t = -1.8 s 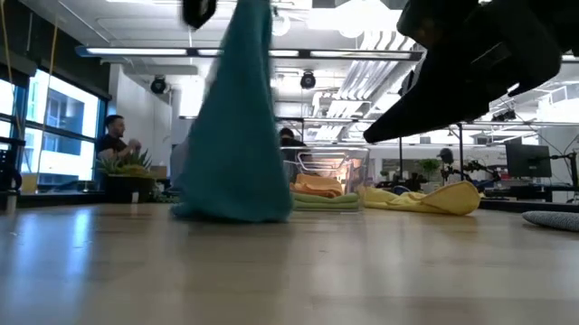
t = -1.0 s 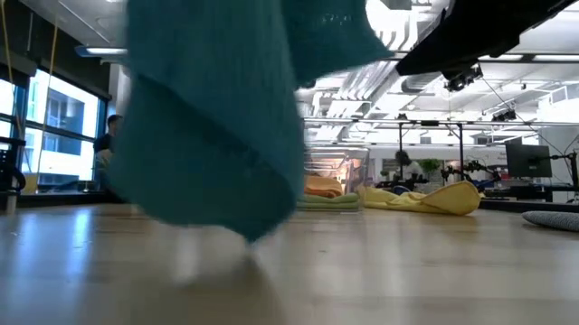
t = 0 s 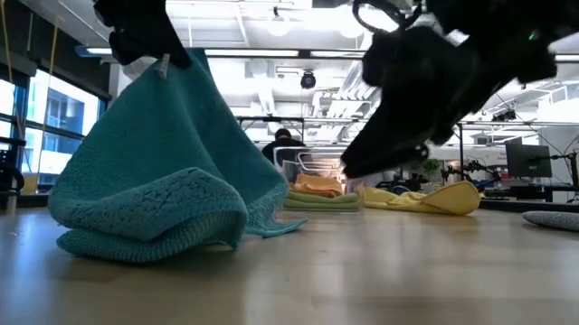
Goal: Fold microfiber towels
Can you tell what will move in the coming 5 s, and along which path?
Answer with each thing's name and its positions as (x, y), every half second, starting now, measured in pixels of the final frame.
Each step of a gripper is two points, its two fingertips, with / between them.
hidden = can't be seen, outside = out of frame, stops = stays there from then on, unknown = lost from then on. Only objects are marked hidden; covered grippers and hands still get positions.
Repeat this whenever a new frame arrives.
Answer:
teal microfiber towel: (165, 170) (165, 170) (165, 170) (186, 157) (226, 133) (245, 105) (251, 116) (254, 170) (261, 209) (262, 217) (262, 217)
robot's left gripper: (188, 67)/(188, 67) (187, 66)/(187, 66) (187, 66)/(187, 66) (183, 44)/(183, 44) outside outside outside (172, 90)/(172, 90) (180, 127)/(184, 125) (165, 117)/(162, 111) (130, 170)/(129, 170)
robot's right gripper: (342, 164)/(344, 175) (302, 220)/(302, 217) (304, 225)/(304, 224) (333, 195)/(333, 195) (367, 88)/(367, 88) outside outside (387, 112)/(387, 112) (379, 130)/(381, 131) (378, 114)/(381, 120) (372, 162)/(372, 162)

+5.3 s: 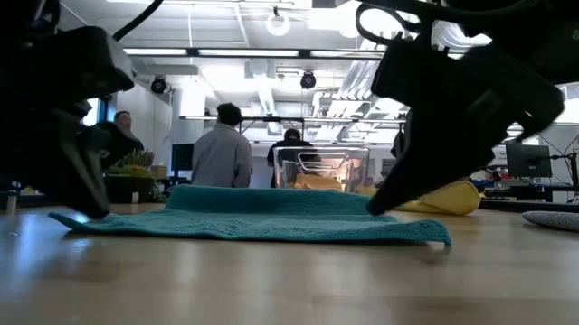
teal microfiber towel: (262, 217) (264, 223) (266, 225) (269, 225) (270, 223) (260, 214) (251, 206) (255, 174) (265, 152) (265, 168) (262, 194)
robot's left gripper: (104, 214)/(103, 214) (68, 162)/(68, 162) (56, 189)/(21, 191) (65, 230)/(34, 243) (66, 207)/(66, 207) (63, 156)/(62, 156) (65, 141)/(65, 141) (66, 88)/(66, 88) (29, 32)/(29, 32) (144, 118)/(144, 118) (163, 166)/(163, 166)
robot's right gripper: (369, 212)/(369, 212) (425, 243)/(425, 243) (439, 232)/(421, 233) (467, 234)/(432, 228) (507, 236)/(450, 224) (494, 253)/(459, 231) (491, 254)/(488, 252) (498, 173)/(496, 172) (493, 104)/(491, 104) (390, 145)/(390, 145) (365, 179)/(365, 179)

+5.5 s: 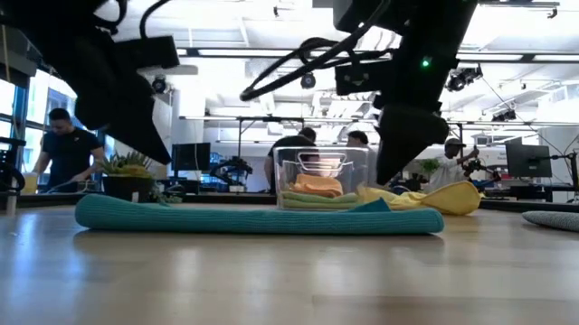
robot's left gripper: (166, 158)/(168, 161) (149, 165)/(148, 165) (126, 200)/(127, 192) (147, 208)/(150, 201) (146, 211)/(147, 207) (145, 208)/(145, 208) (138, 199)/(134, 190) (124, 209)/(123, 199) (128, 209)/(131, 194) (133, 205)/(135, 195) (154, 196)/(154, 196)
robot's right gripper: (379, 182)/(379, 173) (391, 179)/(391, 180) (391, 185)/(395, 191) (379, 178)/(384, 184) (380, 179)/(385, 185) (388, 189)/(387, 191) (375, 199)/(373, 198) stops

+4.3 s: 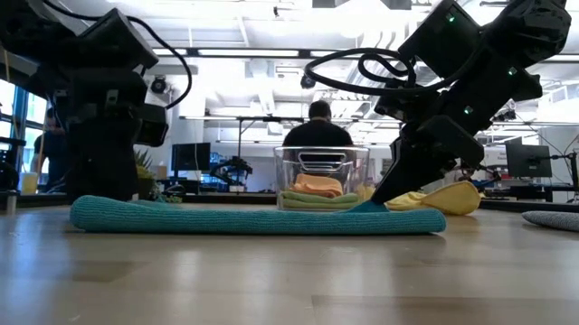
robot's left gripper: (130, 209)/(134, 193) (149, 196)/(149, 194) (154, 200)/(154, 200) (154, 199)/(154, 199) (154, 195)/(154, 195) (151, 197)/(152, 196) (165, 172)/(163, 168) (157, 200)/(156, 199) (147, 220)/(147, 220) (217, 203)/(217, 203) (184, 193)/(184, 193)
robot's right gripper: (373, 202)/(373, 201) (373, 201)/(373, 201) (371, 198)/(371, 198) (370, 183)/(370, 183) (372, 178)/(372, 178) (374, 182)/(375, 182) (360, 174)/(361, 175) (366, 221)/(366, 221) (376, 183)/(377, 183) (367, 165)/(367, 165) (360, 179)/(360, 179)

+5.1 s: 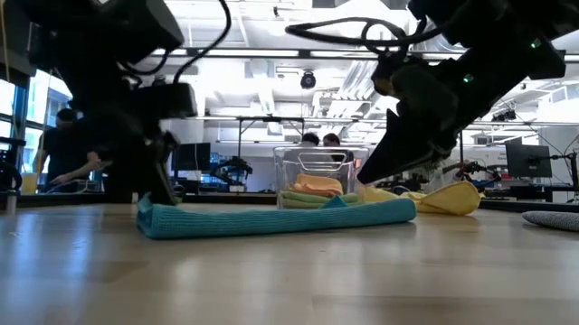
teal microfiber towel: (254, 225) (254, 225) (254, 225) (268, 224) (282, 229) (304, 231) (312, 232) (313, 232) stops
robot's left gripper: (174, 209)/(174, 209) (159, 202)/(159, 202) (208, 169)/(208, 169) (158, 217)/(158, 217) (181, 222)/(181, 222) (179, 226)/(179, 226) (161, 89)/(161, 89) (147, 123)/(147, 123) (151, 124)/(151, 124) (154, 125)/(154, 125) (163, 126)/(163, 126)
robot's right gripper: (359, 180)/(359, 180) (359, 181)/(359, 181) (377, 207)/(377, 207) (389, 218)/(389, 218) (383, 210)/(384, 210) (364, 171)/(364, 171) (308, 184)/(308, 184) (290, 211)/(290, 211) (284, 205)/(284, 205) (287, 214)/(288, 214) (265, 166)/(265, 166)

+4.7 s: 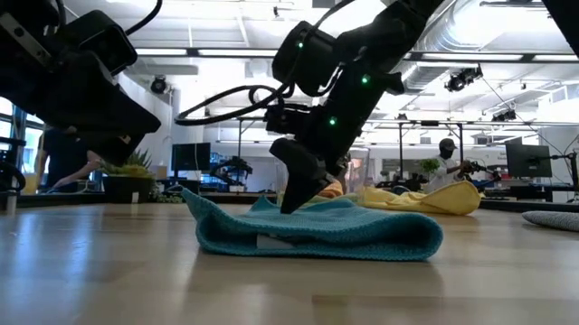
teal microfiber towel: (317, 230) (317, 230) (317, 230) (317, 230) (317, 230) (315, 229) (313, 228) (313, 229) (314, 229) (309, 227) (301, 224)
robot's left gripper: (156, 125)/(156, 125) (168, 126)/(168, 126) (174, 113)/(174, 113) (177, 103)/(177, 103) (173, 104)/(173, 104) (172, 108)/(172, 107) (174, 108)/(174, 108) (174, 114)/(171, 112) (174, 114)/(171, 112) (174, 120)/(170, 118) (180, 200)/(135, 216)
robot's right gripper: (284, 212)/(284, 212) (253, 153)/(253, 153) (309, 127)/(309, 127) (493, 172)/(442, 160) (454, 221)/(408, 193) (424, 249)/(387, 220) (417, 250)/(396, 235) (439, 262)/(385, 220) (440, 255)/(413, 235) (395, 219)/(392, 216) (381, 204)/(380, 204)

